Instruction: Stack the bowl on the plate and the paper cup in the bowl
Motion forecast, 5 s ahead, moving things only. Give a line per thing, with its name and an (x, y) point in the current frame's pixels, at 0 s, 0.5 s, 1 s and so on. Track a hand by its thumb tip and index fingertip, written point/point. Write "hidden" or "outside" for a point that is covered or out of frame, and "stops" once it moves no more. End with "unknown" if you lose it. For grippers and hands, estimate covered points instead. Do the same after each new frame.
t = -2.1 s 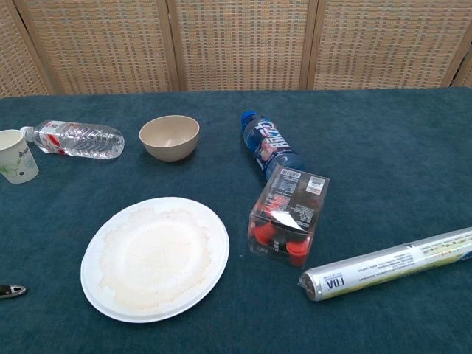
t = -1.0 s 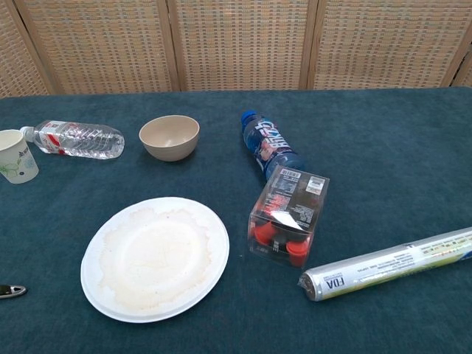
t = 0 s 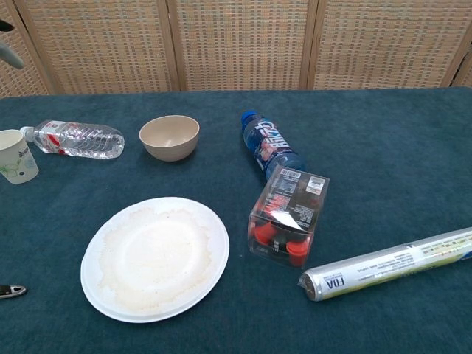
beige bowl: (170, 138) (170, 138) (170, 138) (169, 138) (168, 139) (166, 140) (150, 118) (140, 161) (147, 204) (150, 228) (147, 235)
left robot hand: (0, 112)/(21, 66) (88, 126)/(111, 89) (124, 142)/(141, 121) (141, 151)/(151, 137) (151, 150)/(154, 145) (148, 139)/(150, 135) (125, 122)/(128, 117) (103, 169)/(107, 164) (107, 213)/(110, 209) (108, 241)/(120, 229) (88, 251)/(131, 199)

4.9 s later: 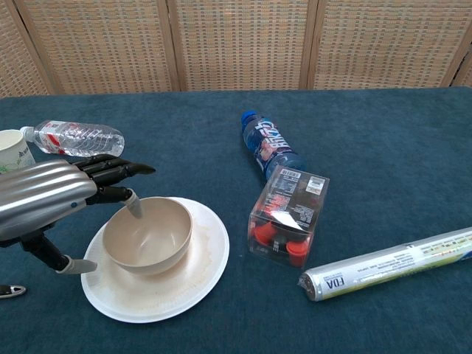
white paper cup: (15, 156) (15, 156) (15, 156) (15, 156) (15, 156) (16, 156) (18, 144) (55, 129) (117, 146) (140, 185) (141, 213)
left robot hand: (97, 266)/(140, 217) (63, 210)/(106, 151) outside outside outside (0, 153)/(0, 147) (0, 144)/(1, 137) (31, 131)/(33, 125) (89, 151)/(90, 145) (109, 191)/(111, 185) (111, 216)/(116, 207)

